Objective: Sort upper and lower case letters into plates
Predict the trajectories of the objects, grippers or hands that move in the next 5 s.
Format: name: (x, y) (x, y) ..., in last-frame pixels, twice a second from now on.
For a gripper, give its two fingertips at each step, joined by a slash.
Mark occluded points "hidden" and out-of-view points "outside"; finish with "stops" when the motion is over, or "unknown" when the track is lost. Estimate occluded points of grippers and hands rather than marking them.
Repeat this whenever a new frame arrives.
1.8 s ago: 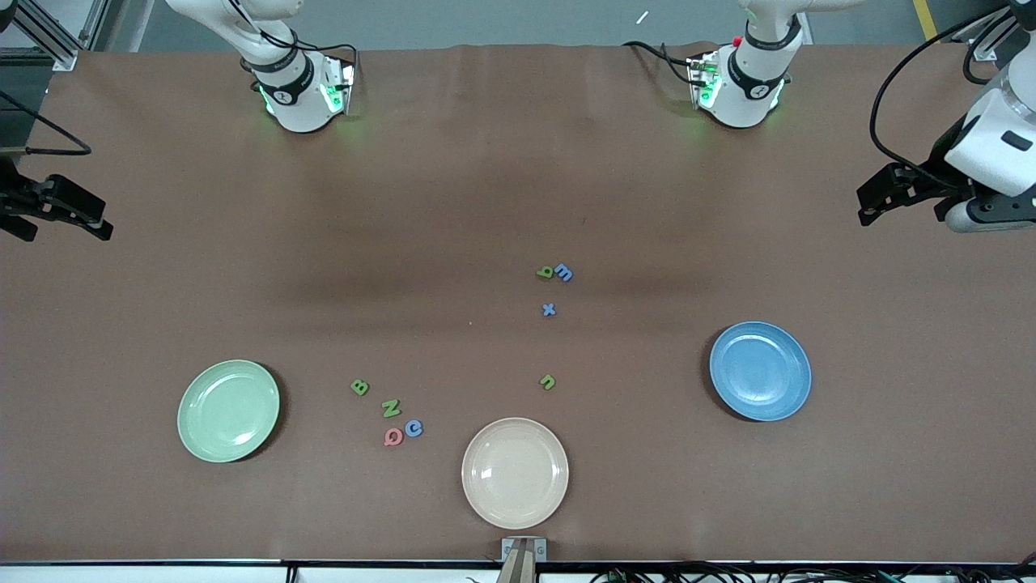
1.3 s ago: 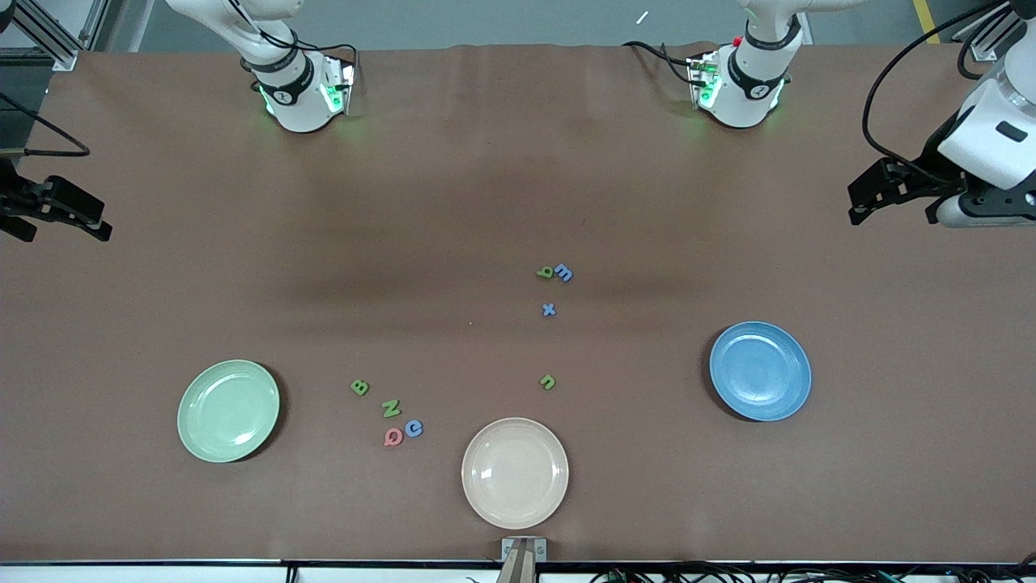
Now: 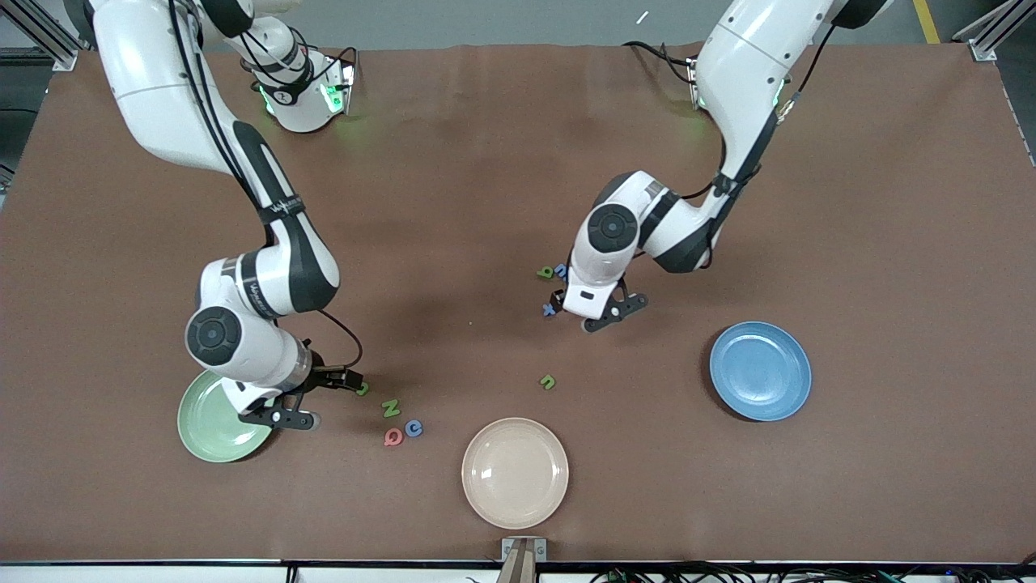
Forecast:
green letter B: (359, 387) hidden hidden hidden hidden (252, 423) (252, 424) (252, 424) (252, 424) (252, 424) hidden
blue letter m: (563, 272) hidden hidden hidden hidden hidden (761, 384) stops
robot's left gripper: (564, 307)/(598, 291) (553, 295)/(578, 278) (554, 289)/(573, 273) (558, 285)/(566, 277) (621, 340)/(630, 332) (732, 379)/(743, 372) (757, 389)/(778, 379) (658, 377)/(699, 363) (570, 337)/(609, 327) (532, 322)/(565, 315) (532, 317)/(559, 311)
robot's right gripper: (309, 381)/(353, 386) (326, 391)/(367, 396) (343, 386)/(381, 389) (351, 390)/(368, 391) (302, 413)/(320, 412) (235, 428)/(257, 422) (236, 428)/(280, 418) (313, 429)/(357, 426) (363, 418)/(403, 415) (385, 414)/(403, 413) (355, 419)/(371, 418)

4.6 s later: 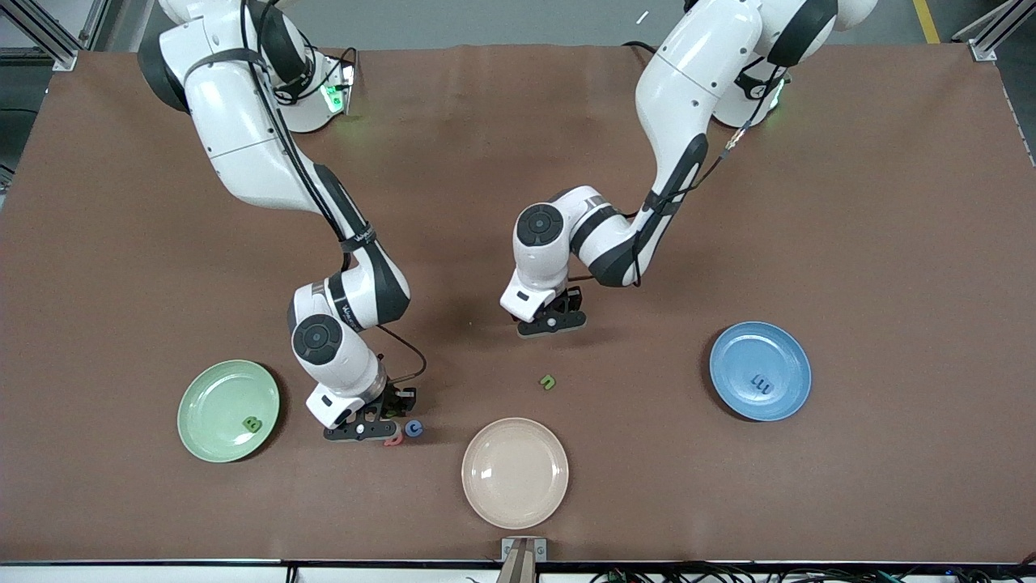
red letter Q: (393, 437) (393, 437) (393, 437) (393, 437) (393, 437) (393, 437) (393, 437) (393, 437) (387, 439) (370, 442) (361, 444)
robot's left gripper: (529, 322)/(561, 316) (531, 314)/(556, 308) (532, 311)/(556, 305) (538, 313)/(554, 308) (556, 327)/(567, 323) (675, 365)/(687, 359) (755, 367)/(767, 362) (714, 374)/(750, 354) (623, 365)/(660, 340) (572, 363)/(615, 354) (562, 366)/(605, 369)
robot's right gripper: (386, 414)/(402, 413) (324, 426)/(340, 423) (228, 438)/(246, 430) (262, 436)/(301, 424) (357, 421)/(395, 424) (361, 427)/(398, 433) (364, 437)/(400, 442) (371, 438)/(406, 441) (383, 440)/(403, 442) (380, 442)/(396, 444) (298, 450)/(317, 449)

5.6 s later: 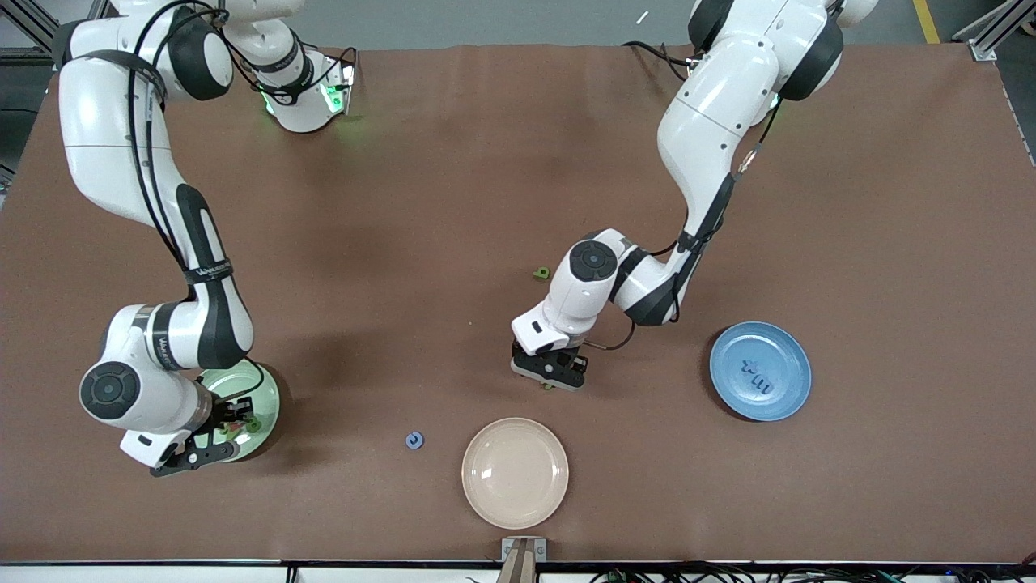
blue letter G: (414, 439) (414, 439) (414, 439) (414, 439) (414, 439) (414, 439) (414, 441) hidden hidden (257, 406) (257, 406)
green letter u: (547, 382) hidden hidden hidden hidden hidden hidden (783, 356) stops
robot's left gripper: (524, 374)/(552, 384) (531, 378)/(554, 390) (537, 380)/(552, 389) (562, 393)/(574, 398) (690, 388)/(704, 391) (772, 363)/(787, 366) (734, 341)/(781, 351) (614, 309)/(659, 304) (537, 278)/(572, 255) (543, 283)/(565, 257) (538, 282)/(555, 261)
robot's right gripper: (222, 425)/(245, 418) (251, 443)/(296, 432) (346, 457)/(391, 446) (390, 450)/(431, 439) (398, 447)/(433, 438) (406, 447)/(428, 440) (399, 448)/(415, 444) (293, 443)/(310, 440) (226, 421)/(243, 416) (195, 426)/(241, 412) (140, 408)/(195, 392)

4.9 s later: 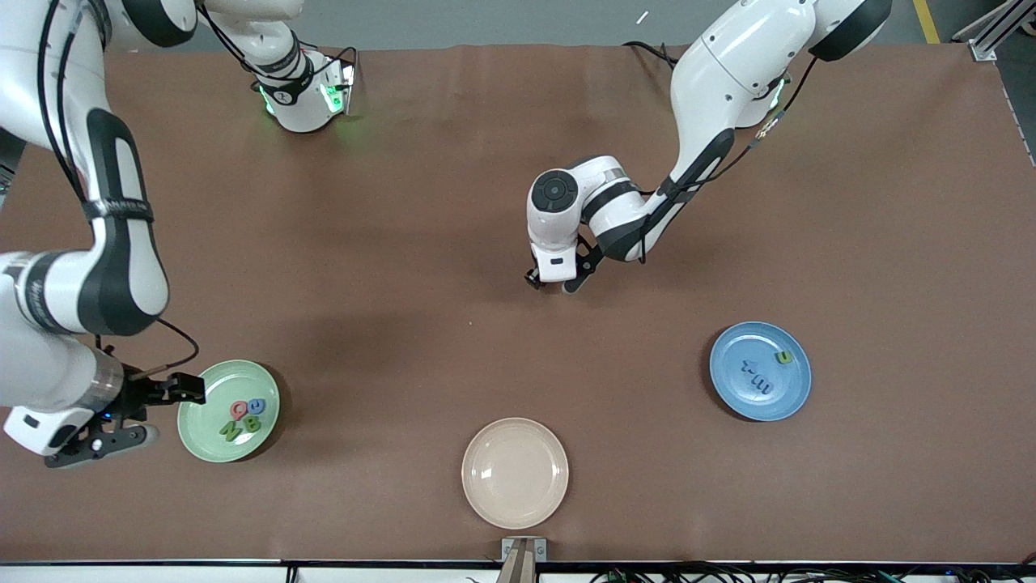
robot's left gripper: (541, 282)/(558, 261) (530, 277)/(538, 268) (541, 286)/(544, 283) (595, 337)/(598, 333) (719, 381)/(722, 378) (745, 381)/(766, 367) (795, 387)/(846, 368) (850, 334)/(914, 321) (873, 266)/(939, 255) (875, 208)/(942, 201) (862, 194)/(929, 190)
robot's right gripper: (146, 414)/(201, 399) (107, 346)/(166, 333) (69, 278)/(133, 269) (66, 262)/(132, 252) (46, 233)/(116, 223) (43, 233)/(112, 223) (39, 228)/(109, 220) (19, 225)/(93, 220) (25, 222)/(97, 222) (33, 225)/(103, 225) (37, 226)/(106, 226)

